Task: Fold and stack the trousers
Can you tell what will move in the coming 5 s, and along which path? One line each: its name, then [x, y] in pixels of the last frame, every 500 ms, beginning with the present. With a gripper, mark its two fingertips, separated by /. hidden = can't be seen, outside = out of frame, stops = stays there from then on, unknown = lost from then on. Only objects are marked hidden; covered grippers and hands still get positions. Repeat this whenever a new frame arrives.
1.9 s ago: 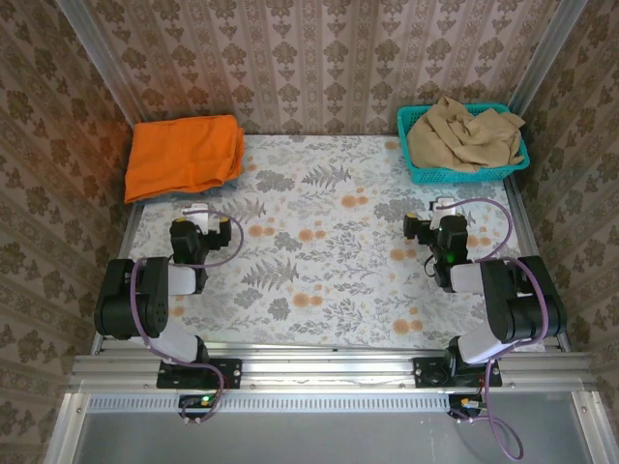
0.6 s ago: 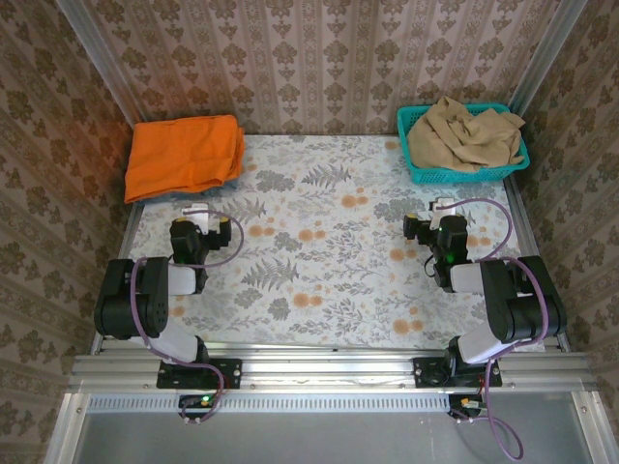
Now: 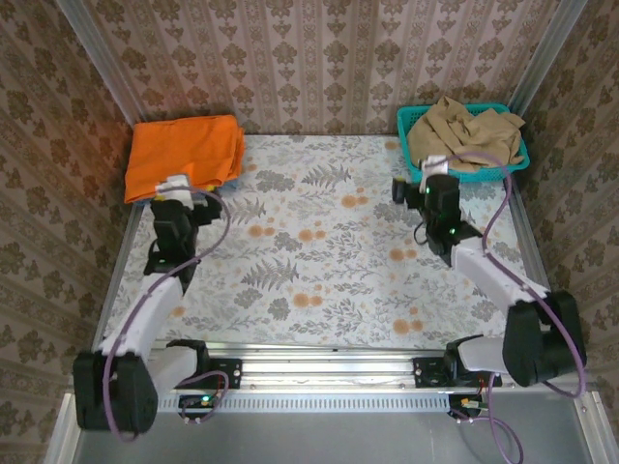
khaki trousers: [464, 136] [464, 136] [464, 136] [464, 136] [464, 136] [444, 141] [410, 149] [376, 156] [329, 194] [310, 244] [308, 253]
teal plastic basket: [462, 143] [462, 143] [462, 143] [462, 143] [462, 144] [455, 147] [443, 152] [430, 157] [420, 159] [415, 158] [414, 158]
robot's left gripper: [170, 194]/[208, 188] [160, 241]/[176, 221] [216, 241]/[231, 229] [234, 241]/[250, 231] [242, 239]/[259, 230] [252, 235]/[268, 227] [258, 237]/[274, 230] [261, 237]/[278, 231] [241, 229]/[260, 223] [190, 222]/[212, 209] [308, 227]/[337, 239]
robot's right gripper: [404, 179]/[441, 178] [436, 154]/[464, 169] [447, 155]/[462, 174] [456, 147]/[465, 164] [461, 152]/[461, 152] [444, 151]/[445, 152] [399, 143]/[400, 144] [378, 113]/[378, 113] [328, 131]/[330, 131] [316, 177]/[340, 173] [419, 199]/[422, 201]

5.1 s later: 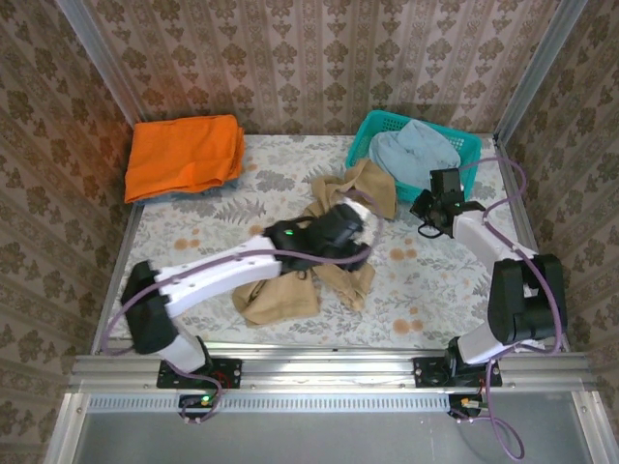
khaki trousers: [308, 253] [308, 253] [306, 248] [296, 236] [267, 246] [263, 247] [263, 247] [263, 247] [262, 248] [274, 245] [291, 241]
robot's left gripper: [334, 231]/[361, 249] [359, 265]/[377, 290] [345, 270]/[345, 271] [253, 166]/[254, 167] [170, 219]/[171, 218] [147, 233]/[148, 233] [150, 227]/[151, 227] [152, 226]/[152, 225] [152, 224]/[152, 223] [147, 213]/[147, 212] [145, 205]/[146, 204]
robot's right gripper: [421, 207]/[424, 209] [443, 198]/[446, 200] [445, 195]/[450, 201] [417, 190]/[427, 199] [351, 219]/[367, 226] [315, 245]/[333, 248] [321, 286]/[328, 285] [316, 287]/[325, 286] [313, 290]/[313, 290] [386, 236]/[386, 236] [457, 227]/[458, 227]

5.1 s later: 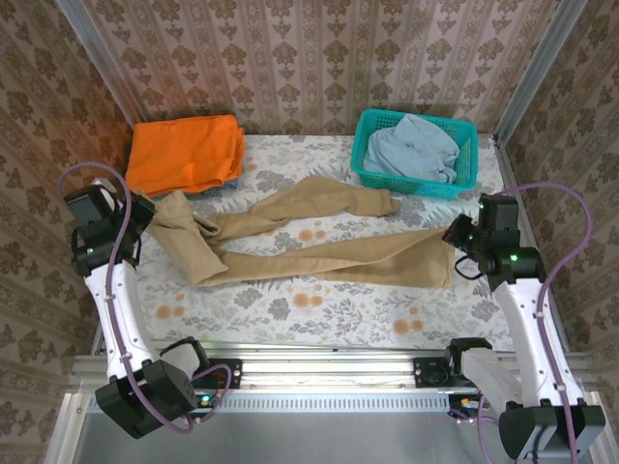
khaki trousers: [295, 240] [295, 237] [295, 216] [287, 225] [274, 246] [273, 248] [273, 250] [273, 256] [273, 261] [274, 261] [292, 266]
robot's left gripper: [146, 203]/[146, 202] [115, 224]/[115, 223] [112, 192]/[112, 191] [123, 253]/[106, 234] [135, 207]/[133, 181] [247, 239]/[266, 223] [249, 255]/[268, 240] [243, 275]/[262, 260] [236, 287]/[255, 271] [278, 255]/[298, 243] [341, 269]/[354, 263]
robot's right gripper: [456, 227]/[457, 227] [486, 215]/[487, 215] [482, 188]/[483, 189] [471, 242]/[476, 248] [429, 235]/[440, 242] [337, 250]/[351, 248] [337, 273]/[338, 273] [342, 304]/[352, 302] [349, 300]/[365, 297] [379, 253]/[380, 253] [452, 282]/[452, 282]

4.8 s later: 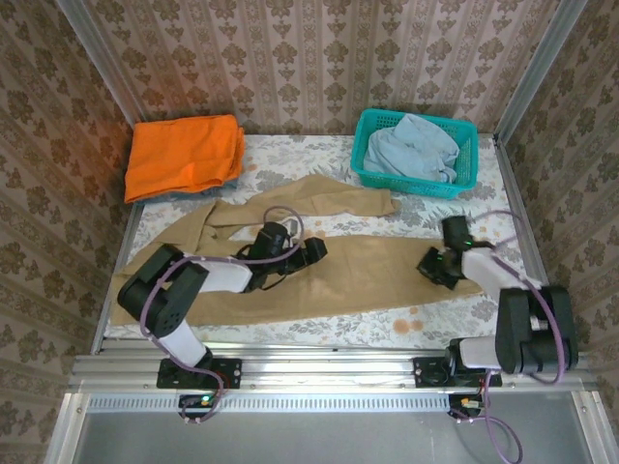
khaki trousers: [277, 261] [314, 274] [317, 276] [322, 278] stops
robot's left gripper: [308, 259]/[326, 250] [344, 282]/[354, 275] [307, 257]/[328, 250] [302, 259]/[323, 253] [262, 249]/[287, 241] [221, 275]/[248, 266] [218, 290]/[242, 284] [228, 283]/[228, 283] [225, 279]/[234, 277] [231, 288]/[231, 288] [218, 264]/[219, 264]
robot's right gripper: [424, 273]/[425, 274] [461, 281]/[461, 281] [410, 243]/[411, 243] [445, 282]/[445, 283] [428, 252]/[431, 254] [398, 216]/[407, 221] [399, 215]/[408, 219] [416, 213]/[417, 213] [422, 214]/[422, 215] [421, 216]/[422, 217] [424, 211]/[425, 211]

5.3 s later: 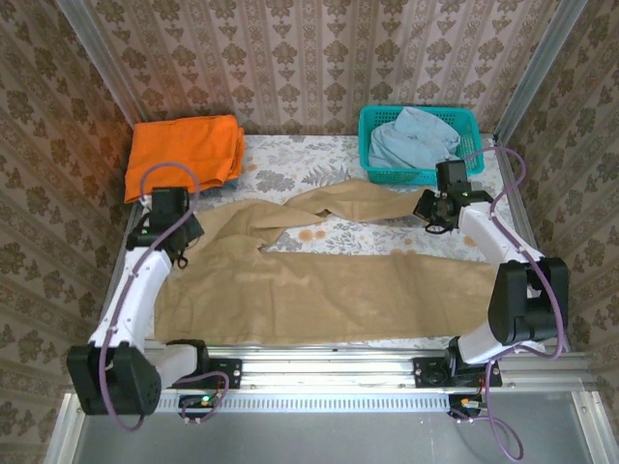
khaki trousers: [319, 273] [316, 272] [315, 276] [316, 281] [316, 283] [316, 283] [316, 283] [314, 281] [313, 274] [315, 264] [316, 256]
robot's left gripper: [182, 229]/[182, 228] [145, 219]/[145, 219] [122, 222]/[123, 222] [127, 223]/[128, 223] [133, 225]/[134, 224] [139, 223]/[139, 222] [139, 223]/[139, 222] [125, 217]/[125, 216] [109, 215]/[109, 214] [142, 191]/[142, 191] [138, 191]/[155, 163]
robot's right gripper: [426, 211]/[426, 212] [453, 204]/[454, 204] [476, 217]/[476, 217] [454, 247]/[460, 252] [464, 248]/[478, 264] [449, 270]/[459, 282] [457, 267]/[458, 268] [480, 247]/[481, 248] [480, 221]/[481, 222] [460, 186]/[461, 188] [438, 168]/[447, 179]

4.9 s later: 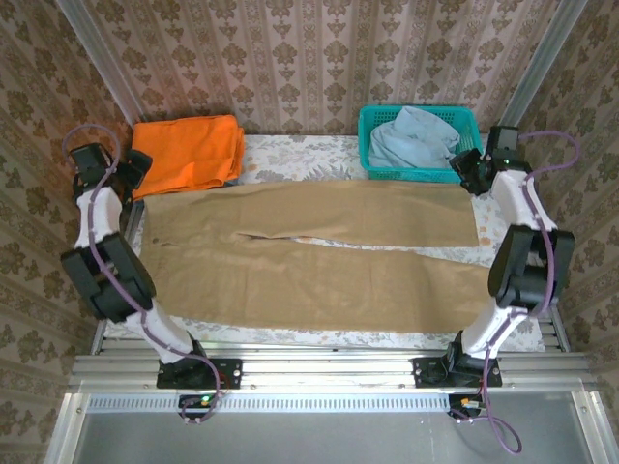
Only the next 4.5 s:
khaki trousers: [316, 256] [316, 256] [319, 257] [326, 259] [330, 259] [334, 259] [339, 260] [343, 261] stops
robot's left gripper: [131, 191]/[146, 162] [200, 270]/[222, 249] [214, 297]/[217, 294] [223, 307]/[223, 306] [220, 262]/[221, 262] [213, 260]/[214, 259] [202, 244]/[202, 244] [219, 248]/[225, 242] [216, 267]/[222, 259] [203, 255]/[210, 246]
robot's right gripper: [454, 164]/[462, 177] [338, 249]/[340, 250] [345, 278]/[346, 278] [382, 264]/[388, 266] [403, 215]/[403, 215] [438, 229]/[438, 229] [420, 220]/[421, 221] [359, 259]/[360, 260] [355, 270]/[356, 270] [356, 260]/[358, 261]

